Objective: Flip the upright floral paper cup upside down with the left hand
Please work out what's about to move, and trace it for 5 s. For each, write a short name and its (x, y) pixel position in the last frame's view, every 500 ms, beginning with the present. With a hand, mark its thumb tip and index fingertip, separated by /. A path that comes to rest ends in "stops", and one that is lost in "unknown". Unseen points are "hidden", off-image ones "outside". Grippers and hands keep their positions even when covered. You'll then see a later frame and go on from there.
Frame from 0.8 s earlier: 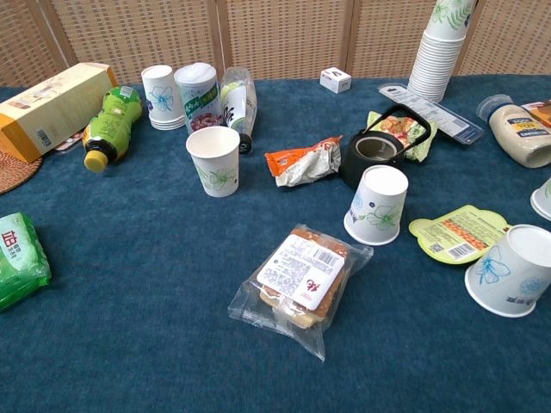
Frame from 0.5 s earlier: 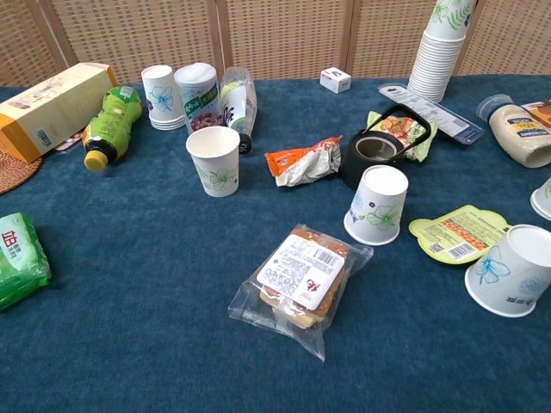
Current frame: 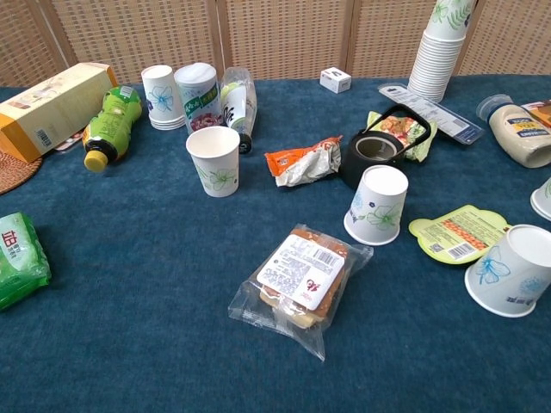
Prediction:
white paper cup with green floral print: (215, 161) (215, 161) (215, 161) (215, 161) (215, 162) (215, 166) (221, 172) (201, 190) (196, 190) stops
five-fingered robot hand: outside (120, 158)/(169, 85) (160, 158)/(202, 90) (196, 168)/(231, 108) (204, 175)/(232, 124) (208, 177)/(229, 133) (212, 185)/(228, 134) (189, 214)/(208, 157) (180, 211)/(211, 146) (202, 215)/(237, 149) (221, 219)/(255, 157)

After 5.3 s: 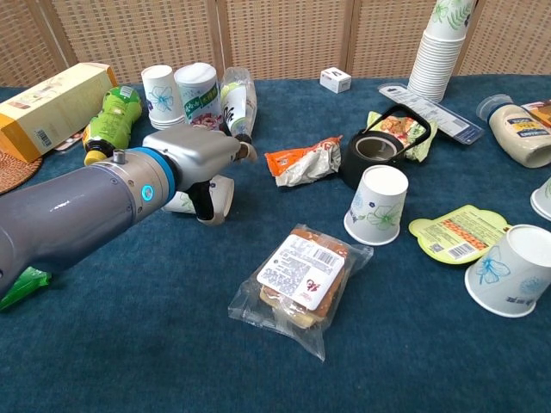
white paper cup with green floral print: (196, 192) (194, 191) (197, 186) (204, 180) (214, 172) (220, 179) (211, 189) (196, 193) (193, 196) stops
five-fingered robot hand: (223, 219)/(256, 160) (217, 215)/(238, 176) (221, 202)/(235, 169) (230, 186)/(239, 153) (235, 167)/(237, 135) (236, 172)/(235, 140) (225, 180)/(228, 143) (189, 179)/(200, 132) (133, 173)/(150, 117) (72, 177)/(97, 117) outside

